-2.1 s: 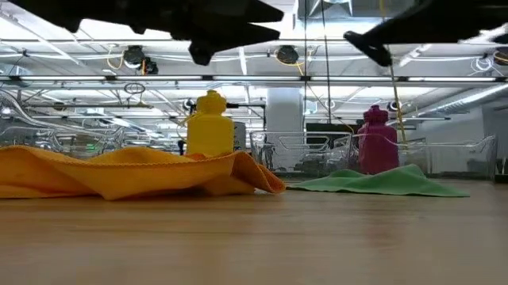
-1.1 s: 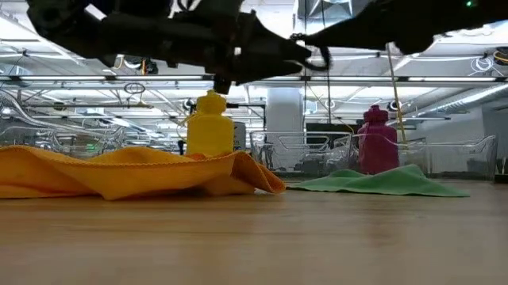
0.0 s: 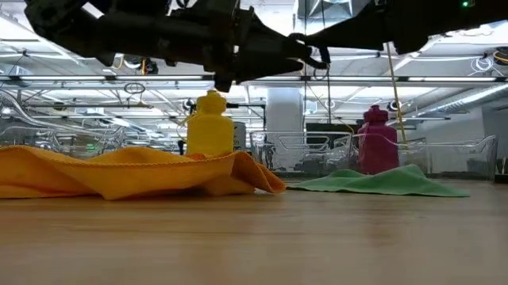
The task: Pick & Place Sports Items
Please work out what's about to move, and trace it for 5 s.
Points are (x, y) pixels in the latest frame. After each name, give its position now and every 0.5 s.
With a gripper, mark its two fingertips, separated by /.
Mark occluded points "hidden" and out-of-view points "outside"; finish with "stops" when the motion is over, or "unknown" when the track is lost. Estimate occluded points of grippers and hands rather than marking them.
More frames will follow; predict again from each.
black looped band: (310, 51) (310, 52) (311, 53) (301, 52) (231, 63) (128, 83) (49, 99) (69, 94) (80, 92) (78, 93) hidden
left gripper: (312, 51)/(303, 66) (310, 54)/(306, 61) (309, 56)/(307, 60) (302, 55)/(299, 59) (231, 68)/(228, 70) (121, 92)/(118, 92) (36, 108)/(34, 106) (53, 94)/(50, 95) (63, 85)/(58, 89) (61, 85)/(54, 90) outside
right gripper: (303, 40)/(306, 43) (303, 40)/(306, 43) (303, 41)/(306, 44) (314, 21)/(318, 19) (323, 8)/(329, 1) (326, 8)/(331, 2) (327, 10)/(333, 5) (325, 19)/(329, 19) (324, 24)/(327, 27) (324, 24)/(327, 28) (325, 28)/(328, 31)

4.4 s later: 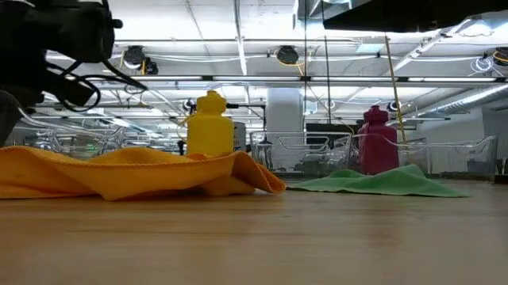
green cloth: (379, 183) (379, 183) (379, 183) (379, 183) (379, 183) (379, 183) (379, 183) (379, 183) (379, 182) (379, 182) (365, 155)
left gripper: (61, 85)/(54, 90) outside outside outside (252, 47)/(250, 57) (258, 51)/(255, 62) stops
right gripper: (324, 24)/(327, 27) (325, 27)/(328, 31) (325, 31)/(328, 34) (337, 65)/(330, 64) (364, 110)/(346, 105) (431, 157)/(404, 148) (457, 179)/(423, 165) (449, 192)/(420, 176) (435, 189)/(416, 177) (421, 185)/(411, 178) (402, 121)/(396, 116)

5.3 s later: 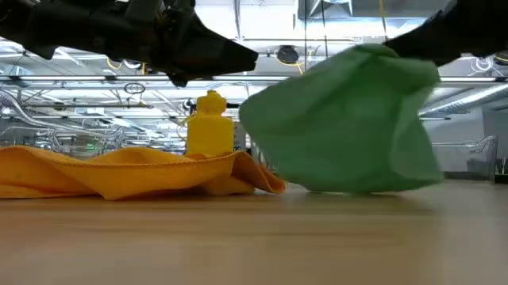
green cloth: (349, 125) (372, 146) (387, 161) (397, 168) (387, 162) (373, 155) (359, 148) (359, 147) (364, 148) stops
left gripper: (258, 55)/(255, 66) (258, 55)/(255, 66) (257, 58)/(254, 68) (257, 58)/(254, 69) (262, 64)/(259, 74) (268, 72)/(265, 81) (273, 80)/(271, 87) (325, 109)/(322, 112) (316, 121)/(313, 124) (306, 133)/(303, 135) (305, 132)/(302, 135)
right gripper: (386, 51)/(381, 46) (389, 91)/(384, 87) (408, 125)/(404, 121) (428, 142)/(424, 138) (420, 132)/(415, 128) (407, 117)/(401, 113) (394, 103)/(388, 99) stops

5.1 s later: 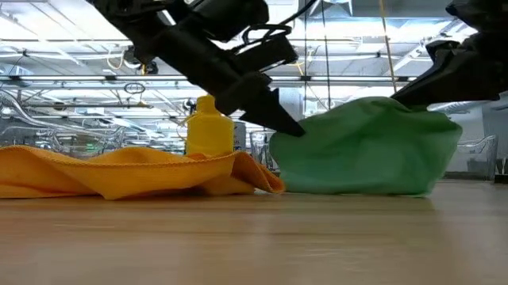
green cloth: (365, 148) (367, 147) (371, 146) (371, 145) (370, 144) (352, 142) (329, 85) (331, 80) (370, 89) (373, 110) (365, 134)
left gripper: (305, 132)/(302, 135) (306, 132)/(303, 135) (312, 125)/(309, 127) (311, 127)/(308, 130) (311, 127)/(308, 130) (297, 118)/(294, 120) (283, 47)/(279, 49) (287, 31)/(284, 34) (307, 32)/(304, 36) (312, 64)/(308, 67) (312, 103)/(309, 106)
right gripper: (397, 103)/(391, 97) (396, 91)/(385, 85) (393, 89)/(371, 85) (387, 100)/(375, 91) (384, 107)/(389, 92) (379, 100)/(383, 97) (373, 39)/(376, 36) (384, 30)/(387, 28) (416, 22)/(420, 20) (414, 51)/(418, 49) (404, 90)/(407, 87)

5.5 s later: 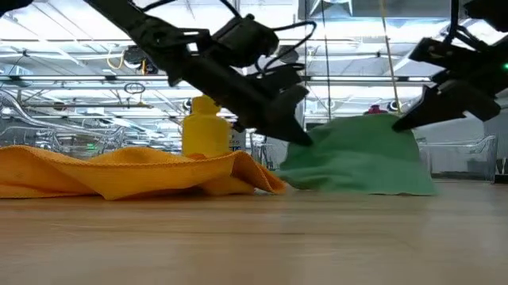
green cloth: (357, 158) (362, 158) (366, 158) (360, 162) (355, 164) (354, 164) (355, 163) (360, 163) (365, 170) (371, 175) (375, 177)
left gripper: (313, 142)/(310, 145) (313, 141)/(310, 144) (313, 140)/(310, 143) (313, 141)/(309, 144) (314, 140)/(311, 143) (314, 138)/(311, 140) (314, 136)/(311, 138) (317, 138)/(314, 141) (321, 150)/(317, 153) (325, 148)/(321, 151) (331, 143)/(327, 146)
right gripper: (393, 128)/(395, 125) (402, 126)/(404, 123) (410, 125)/(413, 121) (396, 105)/(390, 100) (354, 125)/(348, 119) (344, 161)/(341, 155) (360, 168)/(355, 163) (361, 117)/(357, 113) (378, 119)/(372, 115) (393, 137)/(385, 132) (398, 146)/(391, 141)

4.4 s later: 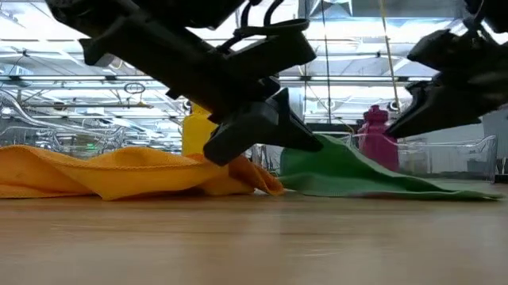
green cloth: (371, 174) (375, 177) (375, 177) (386, 180) (395, 182) (399, 182) (402, 181) (405, 182) (415, 185) (413, 184) (411, 184)
left gripper: (323, 146)/(319, 150) (334, 156)/(330, 158) (318, 93)/(313, 97) (345, 124)/(340, 128) (365, 151)/(360, 154) (361, 156)/(356, 159) (364, 153)/(359, 156) (387, 125)/(381, 129) (388, 132)/(381, 138) (405, 144)/(399, 149) (418, 154)/(414, 158)
right gripper: (392, 137)/(385, 132) (395, 136)/(387, 131) (414, 185)/(406, 180) (424, 189)/(417, 184) (428, 188)/(421, 183) (411, 164)/(404, 159) (393, 149)/(386, 143) (388, 164)/(379, 158) (418, 174)/(408, 166) (406, 156)/(397, 149) (396, 142)/(389, 135)

